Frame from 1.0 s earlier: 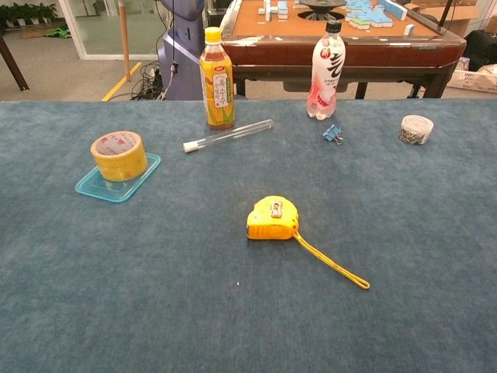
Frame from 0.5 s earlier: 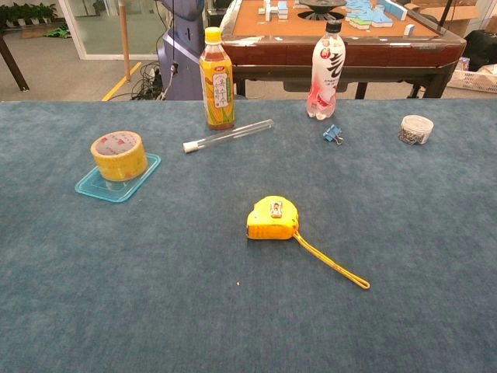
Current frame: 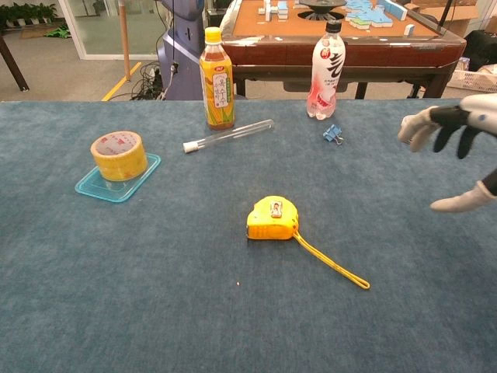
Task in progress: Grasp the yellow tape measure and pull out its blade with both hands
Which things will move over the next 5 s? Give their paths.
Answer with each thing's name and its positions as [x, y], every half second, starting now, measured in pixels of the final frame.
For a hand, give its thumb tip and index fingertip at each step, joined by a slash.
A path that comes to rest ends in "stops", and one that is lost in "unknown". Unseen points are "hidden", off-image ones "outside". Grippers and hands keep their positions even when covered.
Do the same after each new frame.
yellow tape measure: [273, 219] [273, 219] [273, 219] [265, 209] [243, 183] [209, 147] [188, 139] [178, 140] [169, 143] stops
left hand: outside outside outside outside [11, 159]/[14, 69] [75, 147]/[76, 70] [123, 149]/[120, 79] [142, 146]/[134, 78] [148, 146]/[136, 79] [147, 147]/[133, 82] [144, 147]/[128, 82]
right hand: [432, 206]/[401, 139] [311, 221]/[285, 166] [283, 235]/[260, 185] [268, 229]/[249, 184] [243, 199]/[232, 163] [207, 164]/[203, 126] [185, 156]/[187, 117] [172, 156]/[178, 118] [162, 158]/[169, 120] [159, 160]/[167, 122] [164, 161]/[171, 123]

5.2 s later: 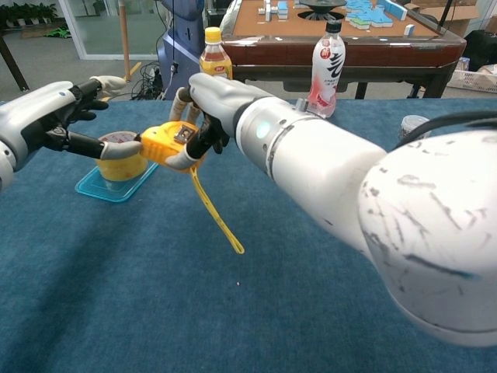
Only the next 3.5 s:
yellow tape measure: [172, 146] [177, 148] [179, 149] [181, 150] [184, 151] [189, 148] [215, 146] [258, 153]
left hand: [141, 146]/[126, 82] [133, 141]/[116, 80] [123, 137]/[104, 78] [112, 132]/[98, 85] [107, 125]/[107, 113] [103, 126]/[101, 121] [89, 128]/[87, 122] [65, 124]/[63, 118]
right hand: [166, 161]/[172, 124] [171, 162]/[177, 125] [173, 164]/[179, 126] [175, 165]/[181, 128] [178, 165]/[185, 128] [186, 163]/[191, 127] [217, 160]/[217, 126] [266, 167]/[261, 133]

